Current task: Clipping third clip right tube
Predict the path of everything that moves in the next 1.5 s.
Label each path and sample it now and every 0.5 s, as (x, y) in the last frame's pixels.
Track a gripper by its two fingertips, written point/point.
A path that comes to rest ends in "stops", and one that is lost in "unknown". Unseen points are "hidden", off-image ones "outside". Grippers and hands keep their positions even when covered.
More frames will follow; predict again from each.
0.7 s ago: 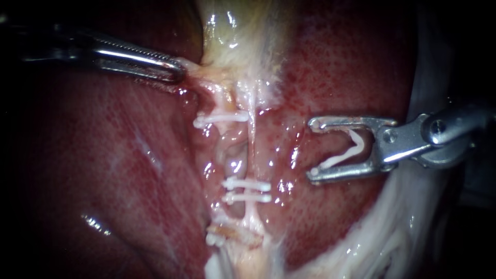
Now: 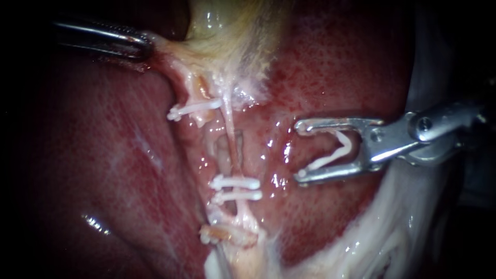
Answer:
white surgical clip: (328, 148) (260, 145) (237, 145) (234, 144)
right gripper: (296, 126)/(297, 178) (236, 129)/(229, 168) (206, 131)/(206, 166) (202, 137)/(203, 159)

